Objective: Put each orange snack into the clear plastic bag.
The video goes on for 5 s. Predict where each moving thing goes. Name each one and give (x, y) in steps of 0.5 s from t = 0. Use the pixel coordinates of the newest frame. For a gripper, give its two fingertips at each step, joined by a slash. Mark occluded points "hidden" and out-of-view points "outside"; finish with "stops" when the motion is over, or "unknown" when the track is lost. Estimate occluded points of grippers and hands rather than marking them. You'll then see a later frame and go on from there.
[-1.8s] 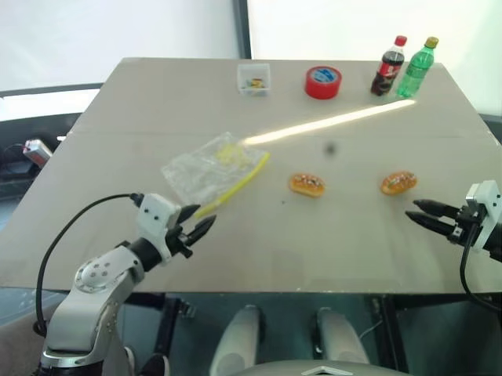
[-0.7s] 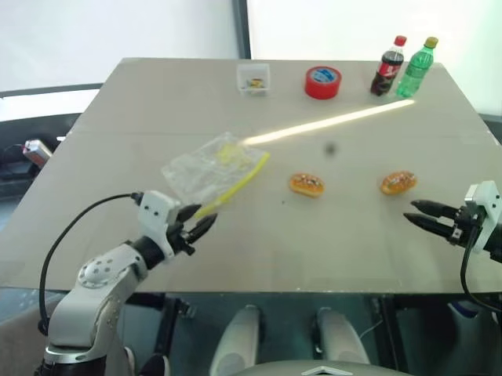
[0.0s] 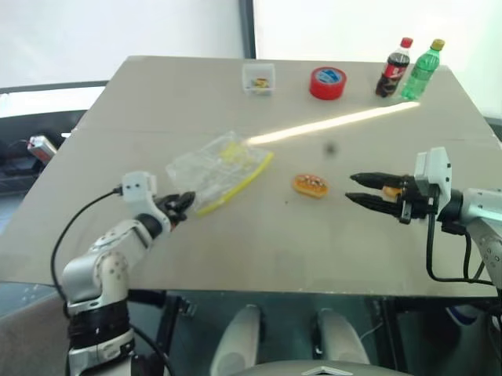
clear zip bag with yellow seal: (220, 172) (243, 167) (250, 171) (245, 180) (242, 183) (237, 185) (238, 169) (251, 143) (255, 134) stops
orange bread snack: (402, 186) (404, 186) (401, 184) (398, 183) (396, 182) (395, 182) (397, 183) (394, 180) stops
left gripper: (181, 195)/(195, 193) (218, 188)/(223, 188) (230, 184)/(232, 186) (226, 187)/(228, 189) (224, 190)/(226, 192) (224, 197)/(225, 199) (212, 185)/(216, 186) (223, 156)/(233, 163) (244, 141)/(259, 154) (251, 143)/(260, 150) (251, 146)/(254, 148)
right gripper: (350, 176)/(345, 194) (331, 173)/(325, 191) (305, 174)/(300, 191) (279, 180)/(277, 196) (273, 185)/(273, 201) (271, 186)/(273, 195) (270, 159)/(271, 163) (273, 132)/(274, 136) (273, 128)/(273, 133) (271, 129)/(271, 134) (278, 125)/(274, 136)

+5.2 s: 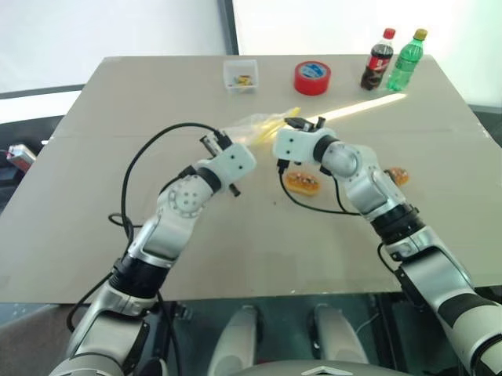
clear zip bag with yellow seal: (255, 133) (264, 138) (269, 142) (273, 150) (275, 153) (275, 145) (275, 142) (278, 143) (281, 144) (288, 150) (295, 153)
orange bread snack: (301, 183) (301, 183) (301, 183) (302, 183) (302, 184) (301, 183) (304, 174) (310, 161) (315, 149) (302, 153) (296, 156)
left gripper: (246, 145)/(249, 147) (249, 149)/(252, 150) (255, 152)/(257, 154) (263, 156)/(264, 158) (264, 159)/(266, 161) (257, 153)/(259, 155) (257, 153)/(258, 155) (260, 154)/(262, 156) (264, 156)/(265, 158) (276, 163)/(278, 165) (284, 165)/(286, 167)
right gripper: (284, 120)/(277, 137) (298, 135)/(285, 150) (301, 136)/(291, 145) (301, 142)/(287, 157) (301, 136)/(288, 167) (315, 148)/(299, 178) (321, 159)/(306, 182) (321, 153)/(311, 169) (321, 147)/(316, 156) (307, 152)/(303, 160) (306, 152)/(299, 162)

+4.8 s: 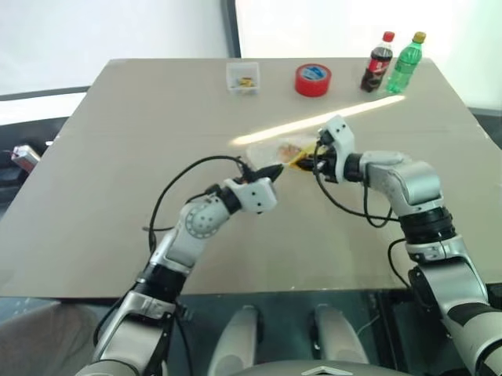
clear zip bag with yellow seal: (292, 152) (300, 155) stops
orange bread snack: hidden (391, 178) (390, 178) (392, 172) (386, 171) (359, 171) (327, 167) (324, 160) (322, 157) (317, 160) (318, 159)
right gripper: (300, 154)/(295, 163) (317, 148)/(305, 160) (376, 160)/(364, 177) (397, 161)/(389, 179) (390, 162)/(385, 176) (365, 163)/(361, 173) (335, 161)/(331, 171) (331, 152)/(328, 161) (336, 145)/(330, 163) (373, 152)/(366, 175) (351, 147)/(350, 160)

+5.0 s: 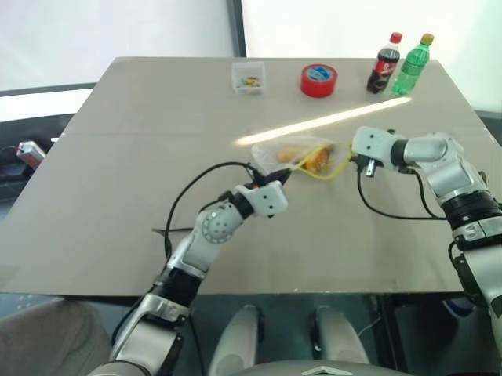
clear zip bag with yellow seal: (302, 157) (315, 139) (320, 139) (320, 144) (317, 146) (316, 148) (317, 148) stops
orange bread snack: (293, 155) (298, 147) (302, 148) (303, 152) (300, 153) stops
orange bread snack: (318, 159) (323, 148) (324, 149) (323, 154) (321, 155) (320, 156) (321, 157) stops
left gripper: (290, 168)/(292, 170) (289, 131)/(291, 133) (293, 123)/(294, 126) (294, 129)/(296, 131) stops
right gripper: (351, 147)/(350, 160) (376, 109)/(374, 116) (367, 94)/(361, 116) (328, 110)/(323, 135) (304, 124)/(302, 142) (299, 129)/(297, 141) (298, 129)/(297, 138) (297, 129)/(297, 136) (296, 129)/(296, 134) (296, 129)/(296, 134) (302, 130)/(302, 134)

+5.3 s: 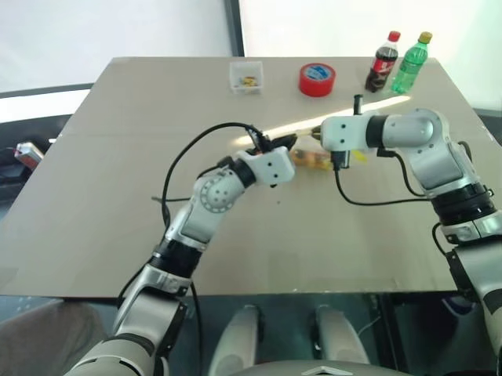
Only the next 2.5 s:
clear zip bag with yellow seal: (323, 150) (326, 151) (329, 135) (330, 121) (319, 161) (319, 174)
orange bread snack: (304, 157) (306, 156) (311, 146) (316, 138) (313, 157) (316, 160)
orange bread snack: (327, 160) (329, 156) (335, 142) (342, 131) (339, 158) (341, 165)
left gripper: (296, 134)/(297, 136) (299, 136)/(300, 138) (297, 112)/(299, 114) (292, 99)/(294, 101) (275, 175)/(280, 180) (240, 178)/(258, 194)
right gripper: (311, 130)/(311, 134) (342, 137)/(342, 140) (367, 114)/(367, 118) (379, 96)/(378, 99) (379, 168)/(375, 175) (409, 186)/(398, 204)

